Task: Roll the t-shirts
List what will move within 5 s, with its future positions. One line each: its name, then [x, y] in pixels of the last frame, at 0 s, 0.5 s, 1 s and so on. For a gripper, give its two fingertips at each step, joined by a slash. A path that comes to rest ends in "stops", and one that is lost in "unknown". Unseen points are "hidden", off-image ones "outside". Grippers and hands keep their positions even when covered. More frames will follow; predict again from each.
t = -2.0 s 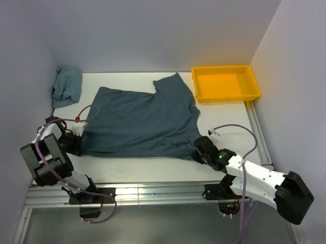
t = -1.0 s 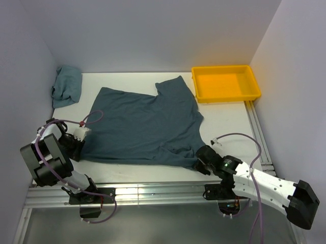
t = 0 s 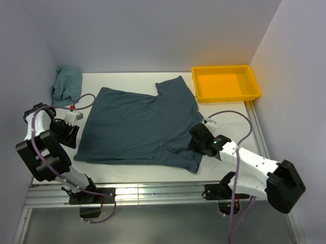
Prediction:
robot's left gripper: [69, 144]/[75, 147] [70, 145]/[76, 147] [71, 145]/[77, 148] [71, 145]/[77, 148] [71, 146]/[77, 148] [72, 145]/[77, 147] [73, 148]/[78, 150] [74, 156]/[81, 158] [81, 161]/[86, 162] [80, 149]/[80, 149] [77, 144]/[77, 144]
robot's right gripper: [190, 146]/[197, 149] [188, 146]/[190, 146] [189, 133]/[189, 133] [190, 141]/[193, 142] [187, 147]/[190, 148] [189, 139]/[189, 139] [190, 132]/[190, 132] [188, 130]/[188, 130] [186, 129]/[186, 129] [186, 130]/[186, 130] [188, 131]/[188, 131]

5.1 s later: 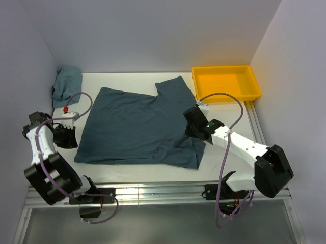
dark blue-grey t-shirt: [144, 127] [144, 126] [144, 126] [145, 125] [147, 122] [148, 120] [148, 119] stops
robot's left gripper: [77, 146]/[77, 146] [73, 156]/[78, 156] [76, 159]/[81, 159] [75, 154]/[75, 154] [70, 141]/[70, 141] [85, 129]/[85, 129] [89, 121]/[89, 121] [94, 114]/[94, 114] [94, 113]/[94, 113] [89, 111]/[97, 111] [74, 123]/[82, 122]
robot's right gripper: [189, 132]/[189, 132] [194, 133]/[194, 133] [194, 133]/[194, 133] [195, 131]/[195, 131] [200, 127]/[200, 127] [201, 123]/[201, 123] [198, 116]/[198, 116] [201, 113]/[201, 113] [199, 109]/[199, 109] [195, 109]/[205, 111] [197, 125]/[206, 129]

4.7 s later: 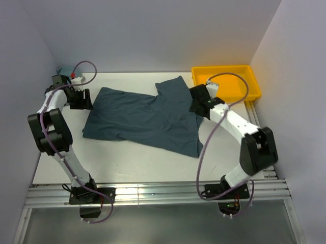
dark blue-grey t-shirt: [148, 116] [148, 116] [148, 116] [148, 116] [148, 117] [149, 118] [149, 120] [149, 121] [148, 123] stops
robot's left gripper: [84, 109]/[93, 108] [79, 129]/[86, 128] [85, 133]/[90, 132] [87, 132]/[88, 132] [87, 132]/[91, 132] [89, 135]/[90, 135] [86, 135]/[86, 135] [82, 138]/[82, 138] [78, 140]/[83, 140] [68, 116]/[75, 117] [91, 98]/[96, 99]
robot's right gripper: [196, 110]/[206, 113] [192, 137]/[202, 141] [190, 141]/[199, 145] [189, 143]/[198, 147] [190, 150]/[200, 154] [193, 153]/[197, 155] [198, 155]/[198, 155] [200, 159]/[200, 159] [196, 163]/[200, 165] [197, 149]/[207, 154] [188, 118]/[195, 121]

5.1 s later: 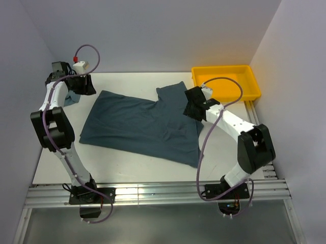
robot's left gripper: [90, 91]/[96, 92] [98, 92]/[104, 93] [100, 87]/[107, 88] [103, 90]/[108, 91] [107, 91]/[107, 91] [107, 91]/[107, 91] [107, 91]/[107, 91] [106, 90]/[106, 90] [103, 84]/[103, 84] [96, 95]/[96, 95] [93, 100]/[93, 100]
robot's right gripper: [188, 114]/[195, 117] [190, 104]/[197, 107] [190, 99]/[197, 101] [191, 100]/[196, 102] [192, 101]/[196, 102] [192, 101]/[196, 102] [193, 103]/[194, 103] [194, 104]/[194, 104] [197, 99]/[197, 99] [198, 108]/[198, 108] [200, 114]/[200, 114]

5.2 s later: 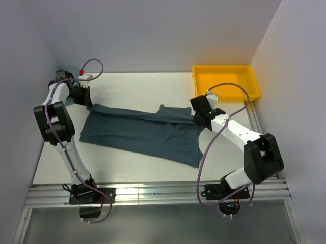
robot's left gripper: [92, 105]/[92, 105] [90, 110]/[90, 110] [90, 113]/[90, 113] [84, 118]/[91, 120] [78, 105]/[86, 108] [80, 105]/[87, 108] stops
robot's right gripper: [200, 120]/[200, 120] [200, 127]/[200, 127] [198, 134]/[198, 134] [194, 134]/[203, 137] [189, 105]/[196, 108] [187, 112]/[194, 114] [190, 114]/[190, 114] [186, 111]/[186, 111] [183, 134]/[183, 134] [178, 149]/[178, 149] [181, 158]/[183, 158]

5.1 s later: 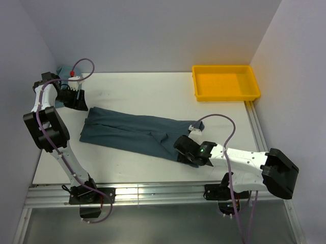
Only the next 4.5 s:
robot's left gripper: [81, 107]/[88, 109] [81, 108]/[88, 110] [81, 108]/[88, 109] [81, 107]/[88, 109] [80, 108]/[87, 110] [81, 109]/[89, 111] [81, 110]/[89, 111] [90, 105]/[96, 106] [95, 107]/[98, 108] [95, 105]/[95, 105]
robot's right gripper: [179, 158]/[186, 159] [171, 130]/[178, 132] [161, 129]/[166, 129] [150, 141]/[154, 141] [149, 139]/[153, 139] [162, 147]/[166, 147] [159, 152]/[163, 152] [166, 142]/[171, 143] [178, 138]/[182, 139] [195, 134]/[201, 138]

